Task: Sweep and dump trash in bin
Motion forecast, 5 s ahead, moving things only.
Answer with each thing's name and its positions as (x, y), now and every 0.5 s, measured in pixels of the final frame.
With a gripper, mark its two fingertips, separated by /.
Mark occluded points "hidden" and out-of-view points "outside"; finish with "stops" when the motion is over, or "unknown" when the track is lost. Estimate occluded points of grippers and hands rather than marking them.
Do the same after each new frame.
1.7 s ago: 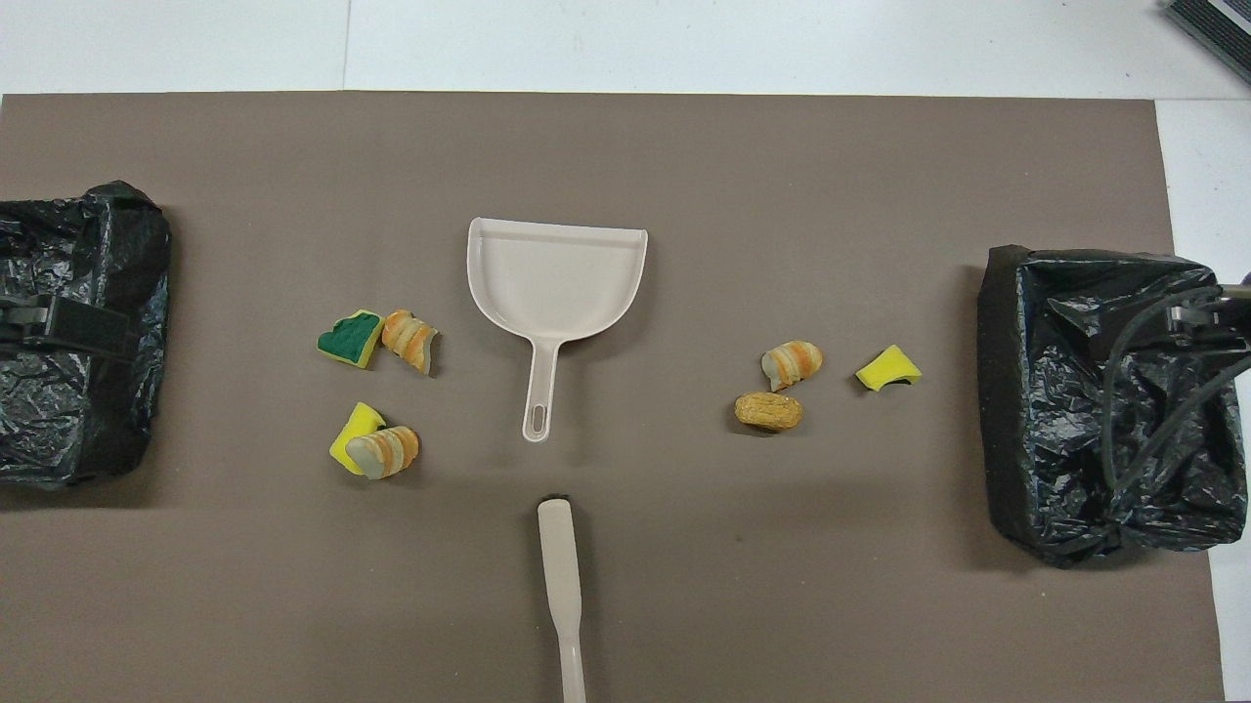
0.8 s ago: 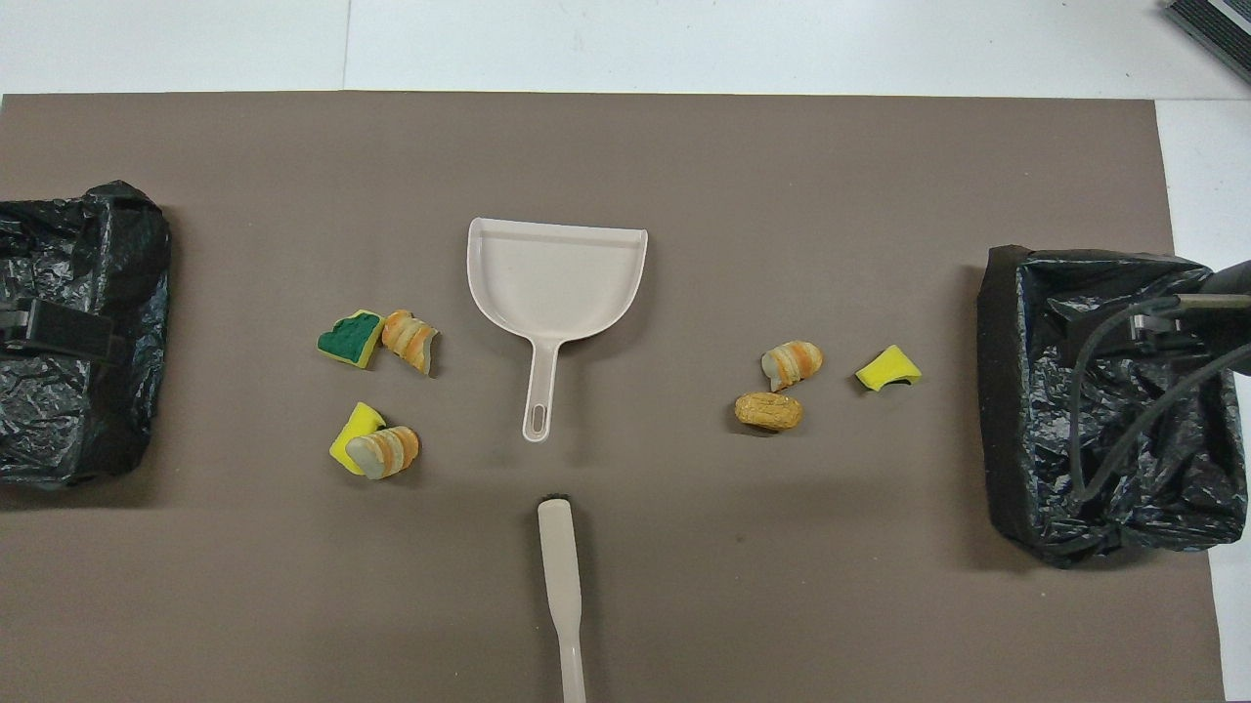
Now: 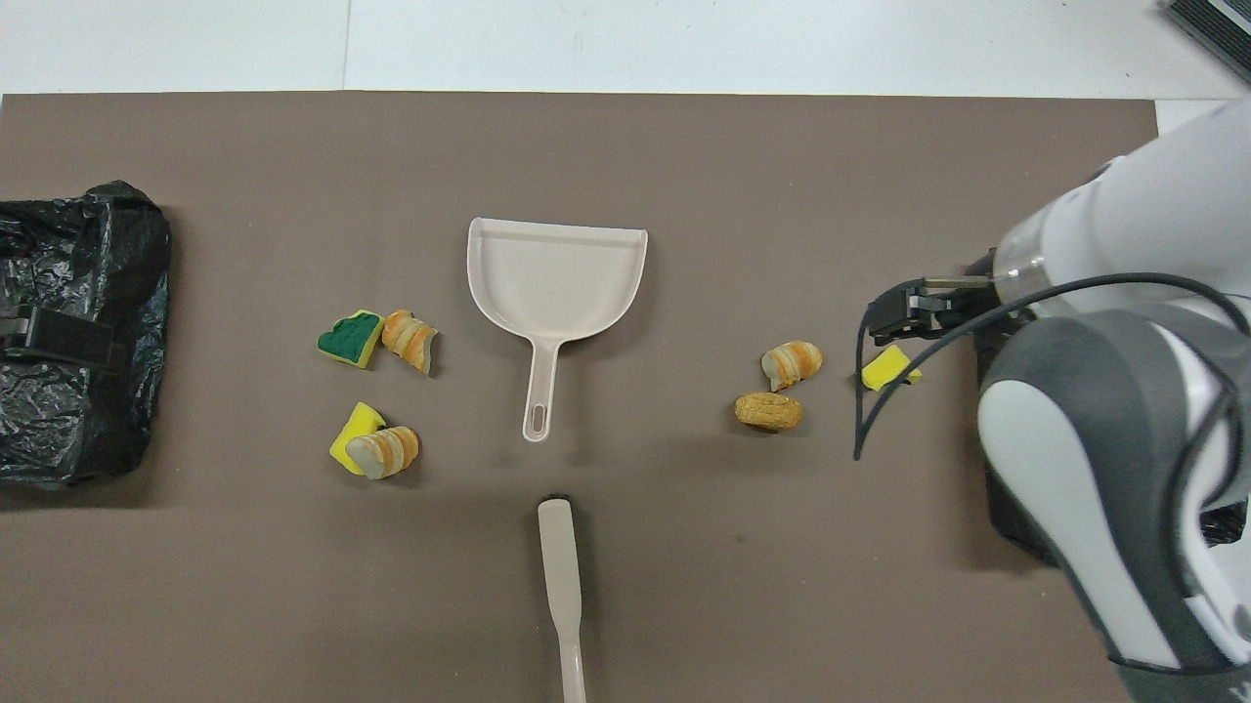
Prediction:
beige dustpan: (555, 305) (555, 305) (555, 305) (555, 305) (555, 305) (549, 303) (549, 285) (592, 236) (643, 244) (686, 301) (709, 375)
robot's left gripper: (111, 359)/outside (111, 360)/outside (111, 361)/outside (102, 361)/outside (86, 362)/outside (88, 363)/outside (96, 367)/outside (243, 455)/(138, 448) (446, 559)/(354, 550) (588, 624)/(508, 627) (602, 638)/(530, 641)
robot's right gripper: (967, 339)/(875, 334) (810, 338)/(721, 322) (674, 343)/(592, 324) (589, 369)/(513, 360) (566, 377)/(497, 373) (554, 381)/(514, 379) (561, 359)/(535, 359) (627, 315)/(602, 324) (728, 283)/(709, 302) (779, 315)/(769, 339) (808, 380)/(805, 405)

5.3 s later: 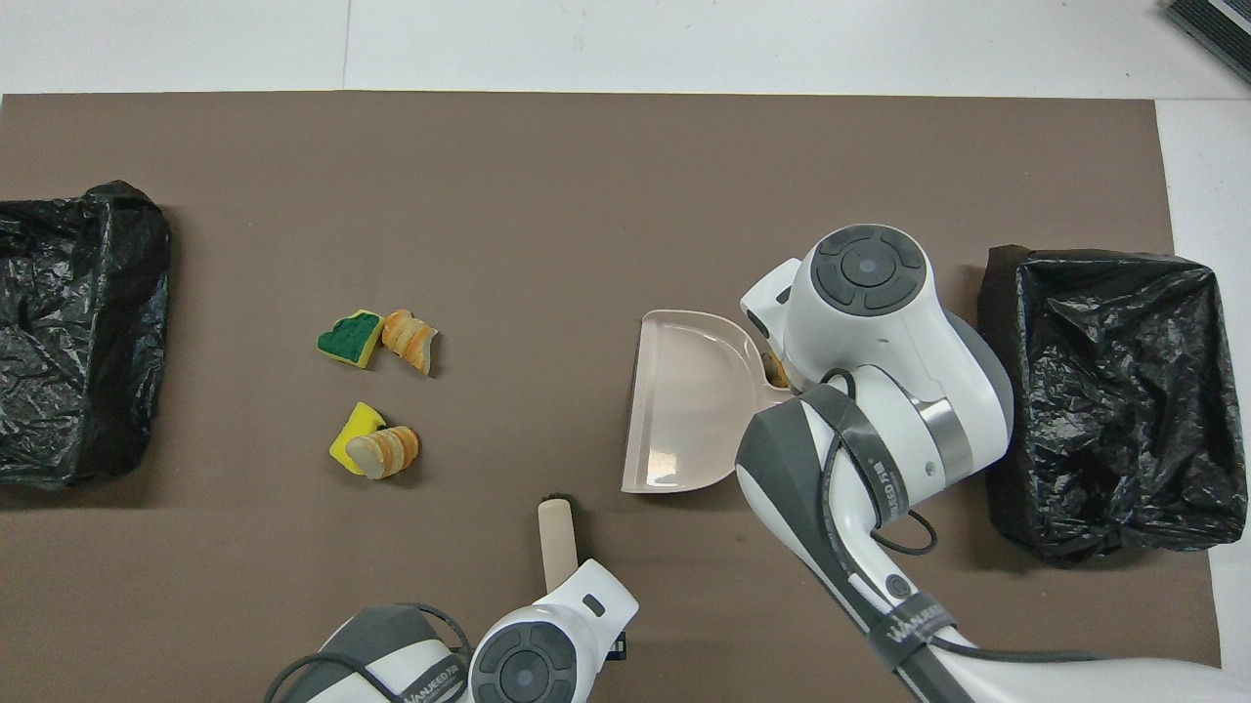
beige dustpan: (713, 404) (715, 413) (714, 412) (680, 409) (629, 414) (610, 414) (610, 414) (610, 413) (610, 406) (615, 401) (621, 402)
beige hand brush: (563, 609) (568, 614) (498, 595) (343, 516) (214, 445) (231, 396) (275, 373) (354, 378) (446, 404) (489, 422) (521, 426)
green and yellow sponge piece: (350, 338) (350, 338) (350, 338) (350, 338) (350, 338) (350, 338) (355, 336) (399, 331) (493, 359) (543, 377) (579, 379)
striped croissant piece: (409, 340) (409, 340) (409, 340) (409, 340) (409, 340) (409, 340) (412, 339) (444, 338) (527, 338) (578, 345) (611, 354)
striped croissant piece: (383, 451) (383, 451) (383, 451) (383, 451) (383, 451) (383, 451) (383, 451) (390, 454) (446, 480) stops
robot's left gripper: (585, 639)/(542, 640) (580, 646)/(560, 647) (516, 620)/(494, 623) (370, 548)/(345, 551) (208, 472)/(184, 473) (237, 420)/(215, 421) (277, 393)/(256, 393) (356, 403)/(337, 401) (447, 430)/(429, 425) (488, 449)/(469, 442) (522, 454)/(504, 449)
robot's right gripper: (811, 390)/(810, 416) (804, 386)/(807, 412) (803, 385)/(806, 411) (774, 379)/(776, 405) (705, 399)/(705, 424) (698, 398)/(697, 423) (698, 398)/(698, 423) (698, 398)/(698, 423) (700, 390)/(699, 415) (709, 385)/(709, 409) (717, 383)/(719, 407)

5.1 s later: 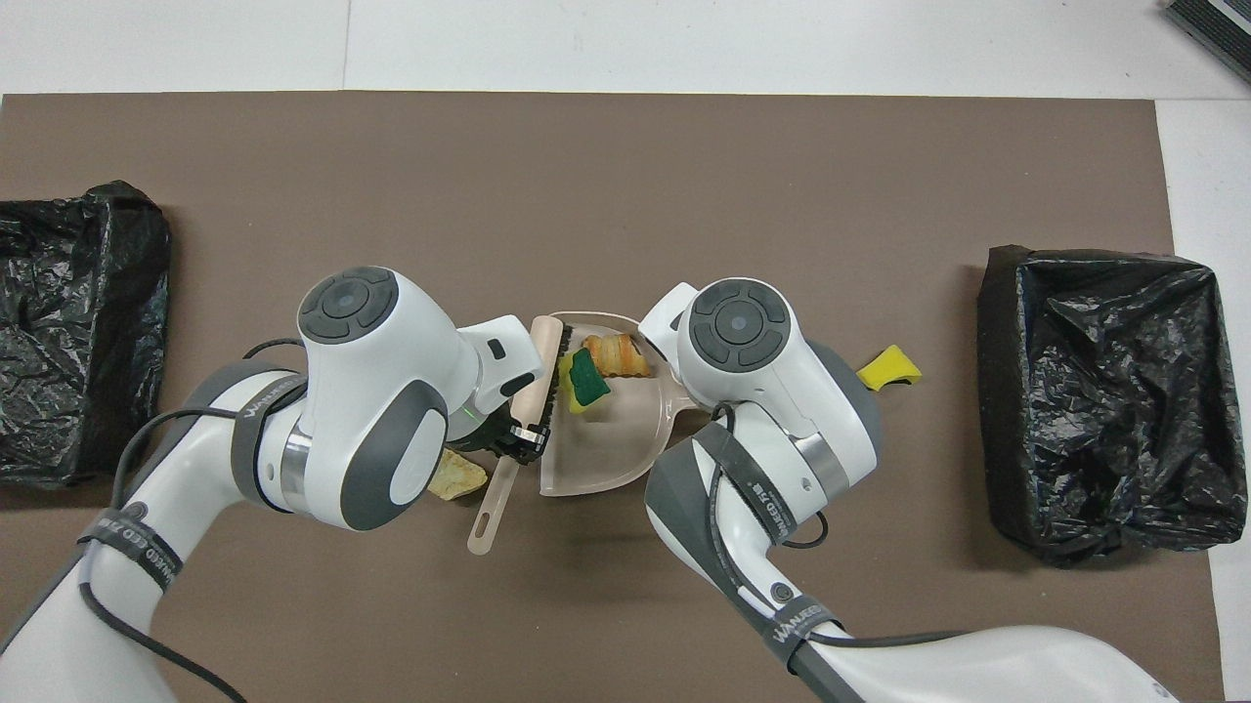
beige dustpan: (622, 402) (618, 406) (616, 408) (616, 410) (615, 411) (600, 433) (602, 437) (604, 437) stops
beige hand brush: (524, 426) (439, 404) (375, 406) (263, 442) (279, 504) (348, 516) (436, 517) (490, 524) (505, 503) (447, 499) (358, 530)
green and yellow sponge piece: (582, 379) (494, 359) (435, 362) (337, 392) (348, 417) (404, 430) (487, 436) (543, 451) (564, 438) stops
yellow sponge piece: hidden (371, 443) (371, 443) (372, 444) (381, 448) (433, 465) (500, 495) (575, 495) (589, 475) stops
striped croissant piece: (614, 355) (610, 359) (608, 361) (608, 361) (607, 362) (592, 384) stops
striped croissant piece: (451, 473) (450, 471) (450, 471) (450, 471) (451, 471) (471, 488) (489, 541) (477, 555) hidden (481, 523) (481, 519)
robot's left gripper: (522, 453)/(504, 448) (443, 430)/(424, 428) (361, 432)/(341, 430) (259, 472)/(240, 471) (277, 531)/(258, 531) (354, 535)/(335, 537) (435, 542)/(415, 541) (502, 552)/(484, 552) (525, 526)/(505, 528) (446, 510)/(425, 512) (356, 563)/(335, 568)
robot's right gripper: (717, 383)/(719, 407) (713, 385)/(714, 409) (709, 387)/(711, 412) (710, 388)/(711, 412) (710, 388)/(711, 412) (692, 414)/(693, 439) (694, 419)/(695, 444) (696, 419)/(697, 444) (698, 418)/(699, 443) stops

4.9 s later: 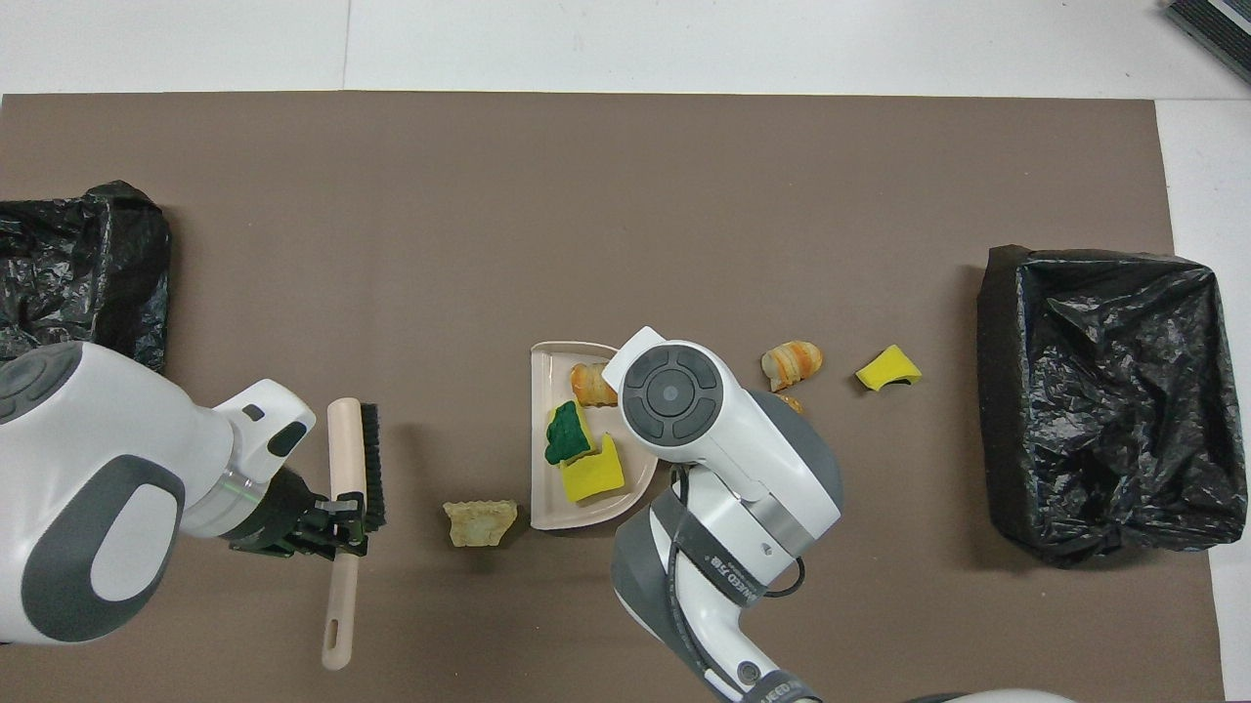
beige dustpan: (612, 434) (617, 440) (618, 441) (620, 441) (621, 441) (644, 435) (715, 415) (824, 386) (979, 366) (1132, 373) (1189, 369)
beige hand brush: (350, 519) (392, 573) (462, 585) (499, 556) (532, 517) (516, 479) (437, 440) (375, 410) (501, 477) (598, 532) (603, 536)
green and yellow sponge piece: (569, 434) (574, 440) (576, 441) (583, 439) (595, 436) (623, 427) (693, 407) (799, 379) (945, 360) (1094, 365) (1148, 361)
yellow sponge piece: (592, 469) (599, 475) (600, 476) (610, 473) (625, 466) (657, 454) (734, 428) (849, 396) (1000, 379) (1153, 386) (1202, 383)
striped croissant piece: (600, 385) (607, 391) (608, 392) (608, 392) (609, 392) (631, 385) (698, 363) (799, 331) (945, 310) (1091, 314) (1150, 313)
striped croissant piece: (481, 521) (482, 510) (500, 511) (528, 496) (563, 473) (603, 457) (673, 439) (784, 414) (933, 394) (1082, 400) (1130, 396)
robot's left gripper: (358, 546)/(337, 551) (389, 602)/(369, 607) (482, 613)/(462, 619) (513, 570)/(496, 578) (560, 531)/(543, 540) (547, 510)/(529, 518) (435, 448)/(414, 451) (372, 437)/(350, 437) (511, 508)/(490, 507) (611, 554)/(590, 554) (620, 559)/(600, 560)
robot's right gripper: (705, 413)/(706, 438) (713, 420)/(714, 445) (714, 421)/(716, 447) (716, 421)/(717, 446) (718, 421)/(719, 447) (732, 412)/(735, 437) (795, 379)/(801, 404) (931, 331)/(940, 357) (1091, 299)/(1101, 328) outside outside

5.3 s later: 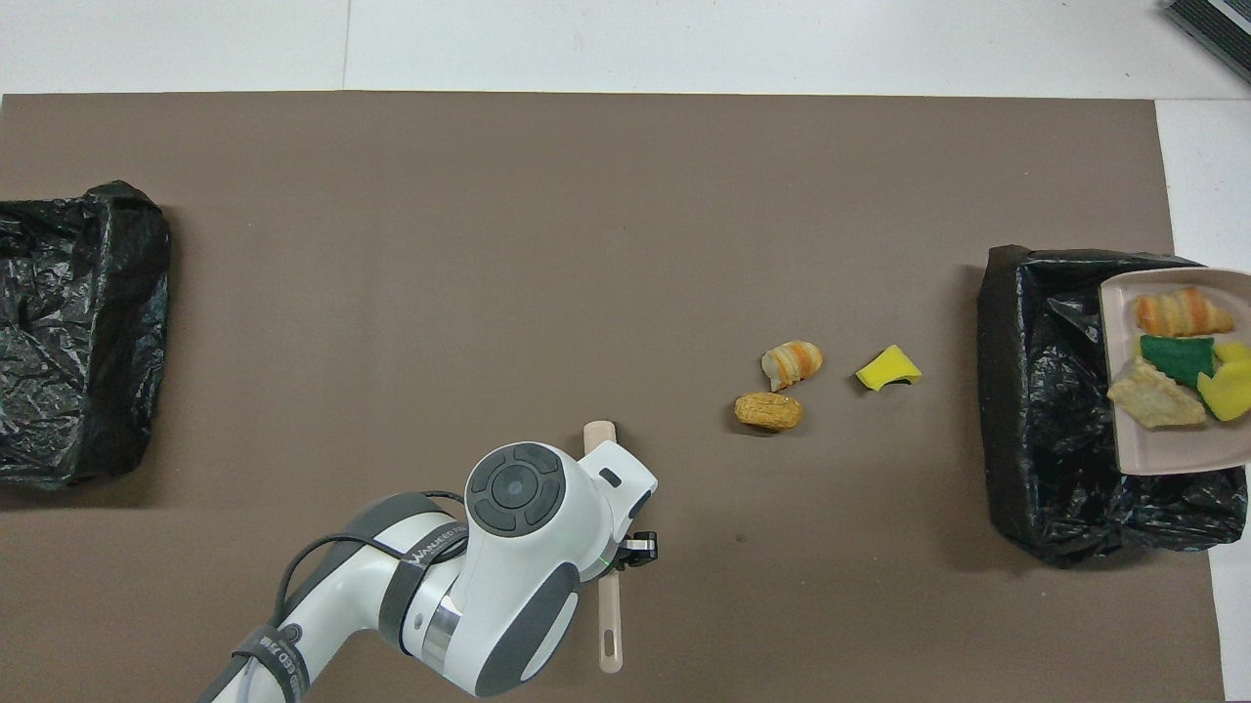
beige dustpan: (1220, 367) (1207, 368) (1217, 356) (1194, 349) (1149, 331) (1050, 295) (899, 265) (765, 262) (662, 268) (610, 286) (604, 305)
green and yellow sponge piece: (1177, 359) (1103, 382) (1081, 387) hidden hidden hidden (1081, 392) stops
yellow sponge piece: (1229, 381) (1127, 411) (1104, 423) (1080, 458) (1065, 480) stops
striped croissant piece: (1183, 312) (1076, 333) (1048, 346) (1046, 348) (1046, 348) hidden (1046, 348) stops
striped croissant piece: (1155, 394) (1066, 402) (1048, 407) (1048, 408) (1048, 408) hidden (1048, 408) stops
robot's left gripper: (617, 558)/(597, 560) (609, 565)/(589, 566) (620, 562)/(570, 565) (615, 537)/(540, 544) (492, 434)/(408, 435) (307, 353)/(216, 342) (111, 335)/outside (87, 332)/outside (73, 332)/outside (65, 331)/outside (64, 331)/outside
robot's right gripper: outside outside outside outside outside (1194, 283)/(1192, 315) (1010, 310)/(996, 337) (830, 356)/(807, 373) (709, 351)/(682, 360) (638, 387)/(613, 393) (625, 386)/(600, 388)

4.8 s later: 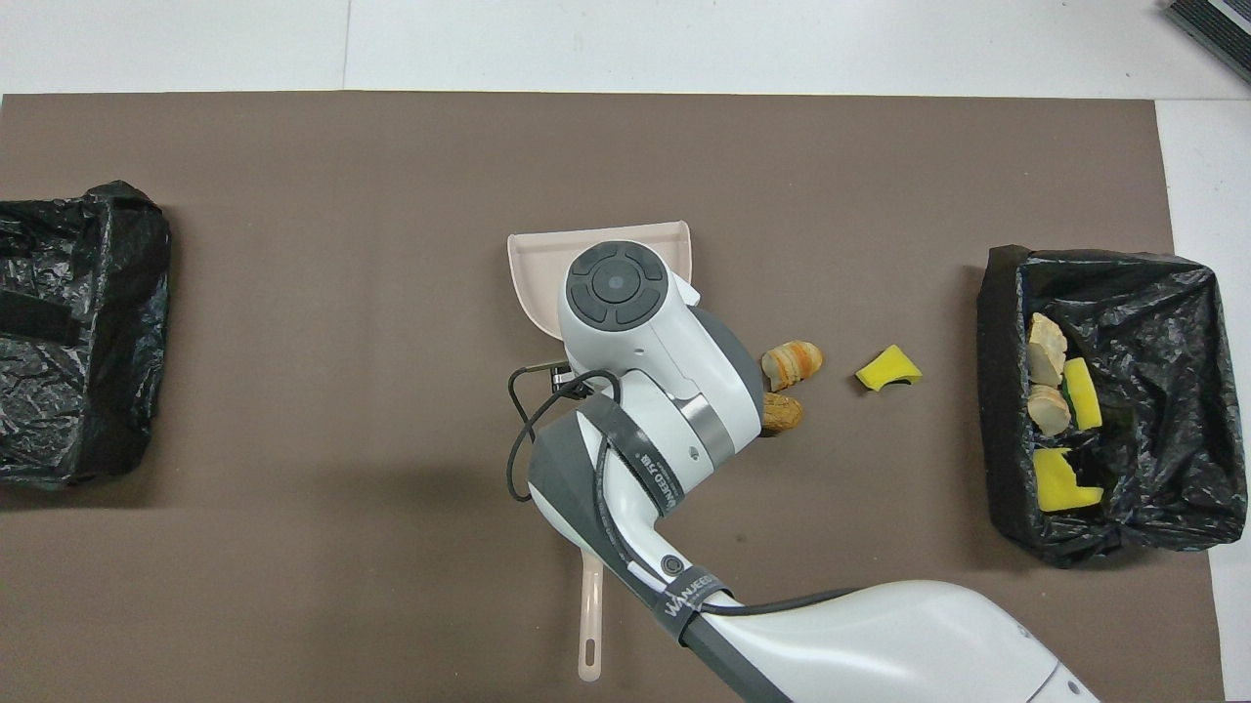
beige hand brush: (594, 549) (594, 549) (594, 549) (594, 549) hidden (594, 549) (594, 549) (597, 549) (624, 550) (707, 553) (809, 537)
robot's left gripper: (64, 331)/outside (63, 331)/outside (63, 331)/outside (63, 331)/outside (63, 331)/outside (63, 331)/outside (63, 331)/outside (63, 331)/outside (60, 331)/outside (97, 366)/outside (246, 387)/(145, 364)
robot's right gripper: (627, 388)/(602, 391) (617, 380)/(592, 380) (631, 364)/(563, 363) (651, 387)/(575, 385) (633, 509)/(556, 504) (650, 601)/(577, 598) (639, 607)/(575, 602) (619, 602)/(587, 599) (613, 604)/(592, 603) (716, 618)/(692, 615) (821, 580)/(797, 575)

